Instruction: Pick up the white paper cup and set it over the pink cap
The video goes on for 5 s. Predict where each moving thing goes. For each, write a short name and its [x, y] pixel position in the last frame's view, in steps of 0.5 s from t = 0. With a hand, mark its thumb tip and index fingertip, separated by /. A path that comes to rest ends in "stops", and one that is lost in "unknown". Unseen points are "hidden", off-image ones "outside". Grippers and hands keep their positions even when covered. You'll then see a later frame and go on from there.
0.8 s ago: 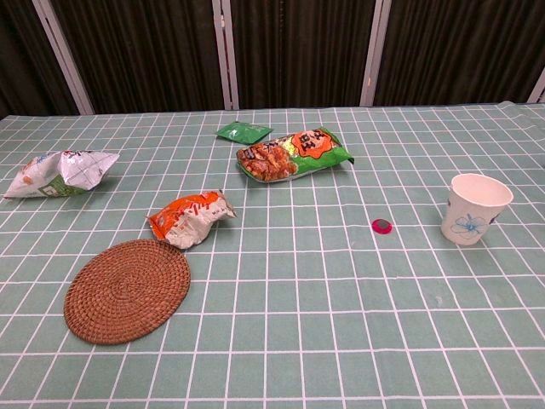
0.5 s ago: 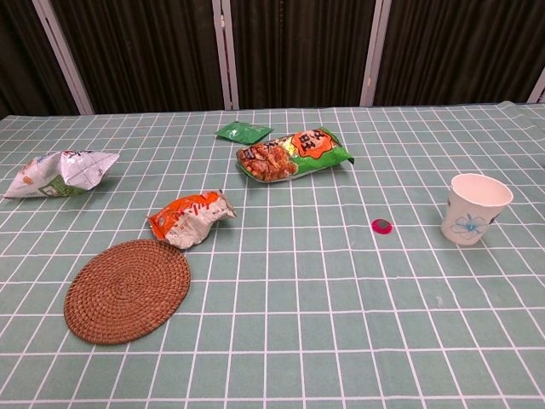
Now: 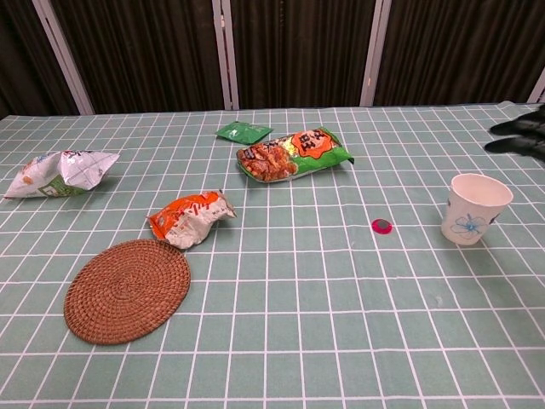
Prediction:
white floral paper cup: [473, 209] hidden [473, 209] [488, 205] [500, 208] [484, 203] [463, 200] [452, 219] [460, 227] [465, 231] [465, 231]
five-fingered robot hand: [543, 200]/[485, 147] [492, 242]/[392, 210] [500, 241]/[411, 219] [510, 235]/[438, 217] [508, 232]/[441, 214] [486, 227]/[427, 192] [464, 226]/[416, 173] [450, 244]/[410, 191] [475, 246]/[404, 183] [483, 250]/[393, 195] [471, 255]/[378, 223]

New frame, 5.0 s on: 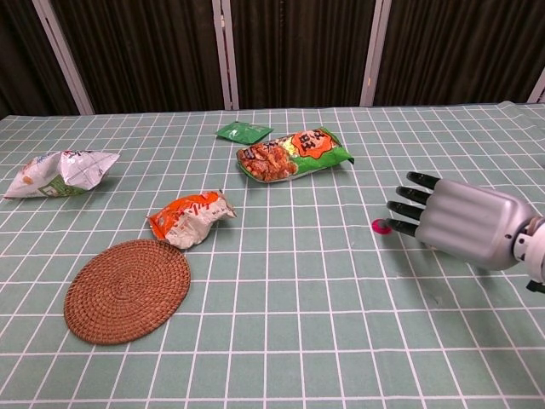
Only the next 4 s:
white floral paper cup: [465, 231] [463, 228] [454, 215] [422, 187] [374, 165] [360, 181] [365, 190] [376, 200] [380, 204]
five-fingered robot hand: [471, 255]/[378, 223] [461, 249]/[388, 218] [451, 238]/[389, 203] [421, 212]/[371, 163] [359, 185]/[342, 124] [345, 199]/[334, 141] [352, 209]/[342, 138] [362, 217]/[350, 133] [395, 194]/[382, 93]

